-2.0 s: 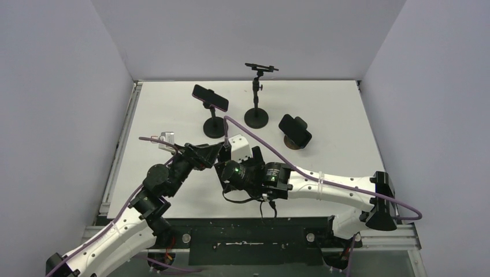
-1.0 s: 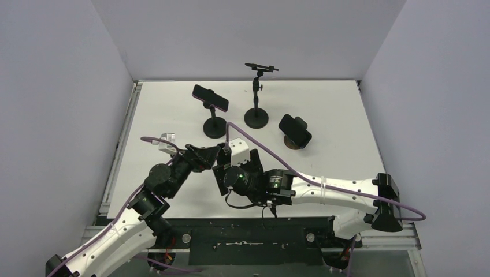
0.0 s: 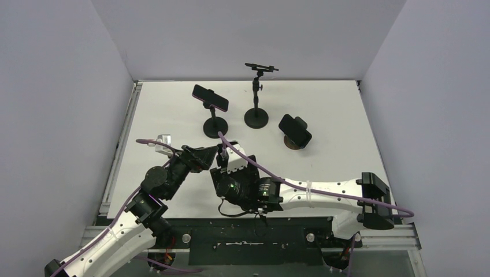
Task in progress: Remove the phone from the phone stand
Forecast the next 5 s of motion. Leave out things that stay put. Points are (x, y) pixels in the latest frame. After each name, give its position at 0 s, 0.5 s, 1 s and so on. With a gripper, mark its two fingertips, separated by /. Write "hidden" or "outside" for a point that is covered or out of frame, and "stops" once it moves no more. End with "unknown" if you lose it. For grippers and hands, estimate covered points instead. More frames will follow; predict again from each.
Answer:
black smartphone with light edge: (229, 152) (232, 153) (239, 154) (240, 155) (238, 155) (234, 156) (234, 152) stops
short black phone stand with round base: (231, 168) (234, 169) (241, 171) (242, 171) (242, 171) stops
robot's left gripper: (206, 148)/(217, 146) (206, 149)/(216, 148) (218, 156)/(224, 158) (234, 162)/(239, 165) (235, 164)/(236, 165) (229, 164)/(230, 165) (230, 159)/(232, 159) (231, 158)/(232, 158) (231, 159)/(232, 158) (231, 159)/(232, 159) (229, 162)/(230, 162)
robot's right gripper: (219, 178)/(242, 170) (227, 180)/(244, 173) (239, 182)/(255, 173) (239, 182)/(255, 173) (239, 183)/(254, 174) (236, 182)/(251, 175) (235, 175)/(257, 163) (233, 173)/(255, 160) (234, 171)/(253, 159) (234, 168)/(249, 159) (231, 172)/(246, 163)

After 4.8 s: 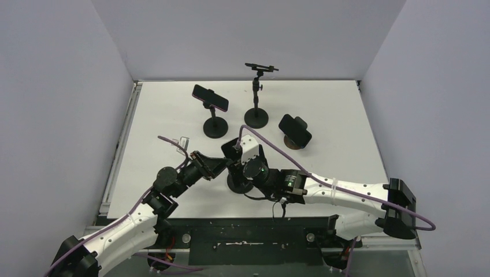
black smartphone with light edge: (234, 150) (235, 154) (236, 157) (234, 161) (232, 164) (228, 176) (222, 203) (218, 211) stops
short black phone stand with round base: (239, 169) (238, 171) (237, 174) (236, 176) (239, 178) (245, 180) (244, 178) (241, 174) (230, 167) (203, 157) (183, 141)
robot's left gripper: (229, 160)/(231, 160) (226, 164)/(227, 165) (226, 163)/(226, 164) (224, 163)/(225, 164) (224, 163)/(226, 165) (223, 163)/(224, 163) (224, 161)/(224, 161) (223, 157)/(223, 158) (219, 148)/(220, 148) (194, 138)/(195, 138) (164, 123)/(165, 122)
robot's right gripper: (232, 170)/(247, 161) (230, 176)/(244, 167) (229, 177)/(242, 169) (228, 181)/(240, 173) (230, 183)/(240, 174) (231, 183)/(241, 173) (234, 175)/(234, 175) (241, 177)/(241, 177) (243, 184)/(251, 177) (245, 180)/(254, 173) (237, 184)/(247, 176)

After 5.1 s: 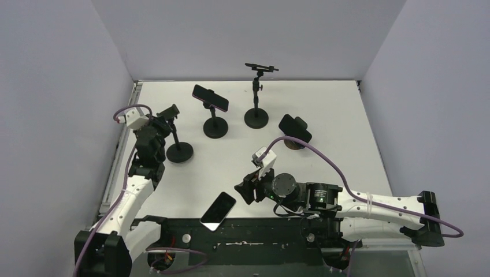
short black phone stand with round base: (177, 137) (171, 125) (171, 127) (170, 140) (172, 151) (176, 159) (177, 162) (177, 160) (176, 162) (175, 165) (176, 166)
robot's left gripper: (160, 117)/(161, 116) (151, 106)/(153, 105) (155, 112)/(160, 108) (154, 123)/(170, 112) (159, 146)/(175, 136) (158, 155)/(173, 142) (158, 159)/(172, 145) (163, 153)/(180, 139) (158, 153)/(176, 140) (158, 157)/(174, 146) (163, 158)/(177, 149)
robot's right gripper: (236, 186)/(245, 178) (236, 188)/(245, 180) (236, 189)/(246, 180) (235, 193)/(247, 180) (227, 204)/(239, 191) (224, 203)/(236, 191) (224, 202)/(237, 189) (225, 202)/(237, 189) (225, 202)/(238, 189) (225, 202)/(238, 188) (205, 153)/(222, 144)

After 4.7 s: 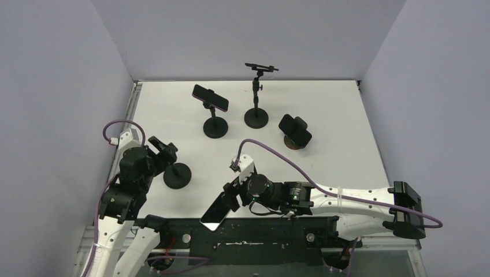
robot's left gripper: (159, 159)/(173, 149) (164, 158)/(178, 148) (164, 159)/(178, 149) (168, 159)/(180, 149) (168, 159)/(181, 149) (168, 159)/(181, 149) (167, 159)/(179, 148) (163, 161)/(176, 151) (154, 165)/(167, 154) (166, 156)/(174, 149) (174, 151)/(177, 148)
robot's right gripper: (223, 195)/(237, 182) (191, 149)/(207, 140) (180, 147)/(194, 138) (178, 150)/(189, 141) (174, 151)/(184, 143) (173, 145)/(180, 139) (173, 144)/(174, 143) (176, 145)/(178, 144) (183, 137)/(186, 136) stops

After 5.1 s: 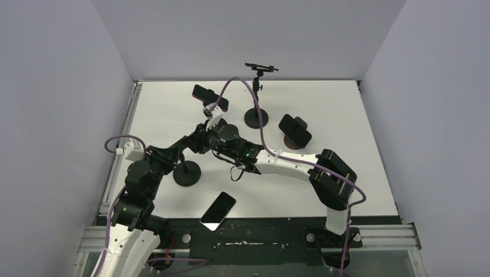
black smartphone with light edge: (218, 211) (218, 211) (218, 211) (218, 211) (218, 211) (218, 211) (218, 211) (218, 207) (219, 200) (219, 194) (219, 194)
short black phone stand with round base: (185, 163) (181, 160) (166, 139) (160, 132) (156, 130) stops
robot's left gripper: (175, 150)/(178, 148) (169, 146)/(172, 143) (154, 122)/(157, 119) (144, 117)/(147, 112) (140, 129)/(149, 114) (176, 162)/(183, 152) (189, 182)/(194, 175) (205, 196)/(212, 191) (214, 186)/(220, 181) (212, 169)/(219, 164) (213, 178)/(213, 178)
robot's right gripper: (182, 140)/(184, 139) (186, 145)/(204, 137) (232, 153)/(250, 144) (247, 166)/(265, 156) (245, 169)/(263, 158) (238, 202)/(249, 191) (229, 217)/(235, 211) (225, 203)/(232, 199) (223, 191)/(229, 189) (228, 180)/(236, 178) (213, 160)/(220, 157)

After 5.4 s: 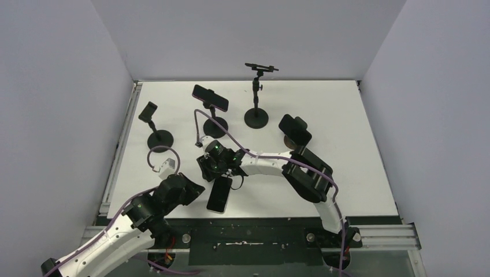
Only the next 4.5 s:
black smartphone with light edge: (219, 194) (220, 195) (222, 198) (224, 200) (224, 200) (224, 200) (226, 200) (235, 194) (242, 189) (242, 190)
robot's left gripper: (204, 189)/(204, 189) (209, 204)/(209, 204) (218, 202)/(218, 202) (223, 190)/(223, 190) (206, 182)/(206, 182) (199, 210)/(200, 209) (208, 209)/(212, 205) (217, 196)/(220, 193) (229, 176)/(232, 174) (216, 164)/(220, 162)
robot's right gripper: (203, 176)/(209, 172) (203, 176)/(207, 173) (223, 178)/(227, 176) (238, 185)/(243, 183) (234, 177)/(241, 175) (221, 178)/(229, 174) (223, 180)/(231, 176) (235, 183)/(244, 180) (247, 185)/(258, 184) (245, 188)/(255, 187)

